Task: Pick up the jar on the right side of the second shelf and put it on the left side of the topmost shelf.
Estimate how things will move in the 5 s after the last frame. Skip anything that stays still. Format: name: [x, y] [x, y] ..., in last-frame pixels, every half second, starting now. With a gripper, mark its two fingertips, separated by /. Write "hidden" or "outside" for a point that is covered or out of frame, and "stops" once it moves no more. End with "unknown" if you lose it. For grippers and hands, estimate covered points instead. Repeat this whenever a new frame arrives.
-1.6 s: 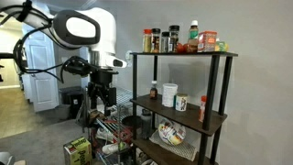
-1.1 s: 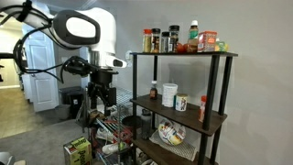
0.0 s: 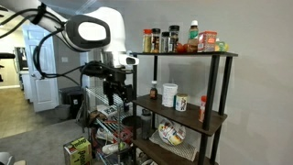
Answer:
gripper: [125, 111]/[111, 106] [154, 101]/[139, 95] [166, 102]/[152, 95] [176, 104]/[162, 98] [177, 104]/[162, 100] [174, 107]/[160, 105] [175, 103]/[163, 101] [180, 102]/[168, 99] [180, 102]/[167, 99] [186, 97]/[173, 94] [187, 100]/[176, 95]

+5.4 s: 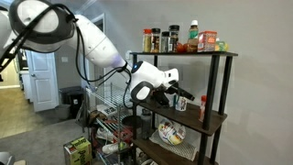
orange spice jar with red lid: [205, 109] [205, 109] [205, 109] [205, 109] [205, 109] [205, 109] [205, 109] [205, 109] [205, 108] [202, 107] [197, 103]
gripper: [193, 99]/[183, 94] [195, 103]/[187, 96] [195, 108]/[188, 100] [196, 108]/[189, 100] [198, 104]/[191, 96] [205, 109]/[198, 99] [208, 111]/[202, 101] [208, 112]/[202, 101] [210, 109]/[206, 103] [208, 108]/[204, 102] [200, 103]/[196, 98]

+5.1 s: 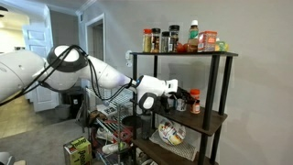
orange spice jar with red lid: [195, 101] [194, 98] [190, 95] [187, 96] [177, 99] [174, 102] [172, 105] [168, 106] [159, 105] [150, 103] [141, 99]
gripper: [198, 102]/[194, 97] [198, 98]/[193, 94] [193, 95]/[189, 91] [191, 95]/[187, 92] [181, 99]/[176, 95] [177, 106]/[172, 102] [173, 106]/[170, 102] [173, 106]/[169, 102] [172, 105]/[168, 101] [159, 103]/[155, 100] [142, 100]/[138, 97]

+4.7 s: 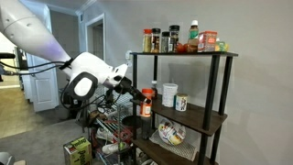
orange spice jar with red lid: [146, 103] [137, 96] [128, 89] [121, 82] [122, 73] [123, 64] [116, 57] [112, 53] [111, 52] [109, 47] [111, 43]
gripper: [150, 102]/[147, 99] [135, 96]/[132, 93] [126, 89]/[122, 87] [123, 80]/[120, 79] [123, 66]/[119, 66] [126, 63]/[123, 63] [118, 55]/[115, 55] [115, 52]/[111, 52] [115, 52]/[111, 52] [111, 46]/[107, 47] [114, 39]/[110, 40]

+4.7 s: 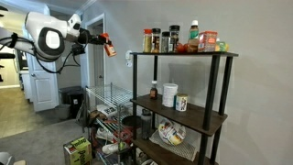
orange spice jar with red lid: [108, 45] [114, 42] [121, 38] [127, 36] [132, 39] [133, 41] [135, 42] [138, 42] [140, 42] stops
gripper: [111, 43]/[107, 44] [116, 35]/[112, 36] [124, 33]/[120, 33] [130, 35]/[127, 35] [135, 38]/[132, 38] [135, 40]/[132, 40] [137, 41]/[135, 41] [142, 41]/[140, 41] stops

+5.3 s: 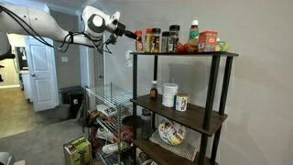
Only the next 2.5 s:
gripper: [141, 40]/[139, 40] [142, 40]/[139, 40] [140, 41]/[137, 40] [134, 39]/[131, 39] [129, 42]/[126, 41] [125, 50]/[122, 49]

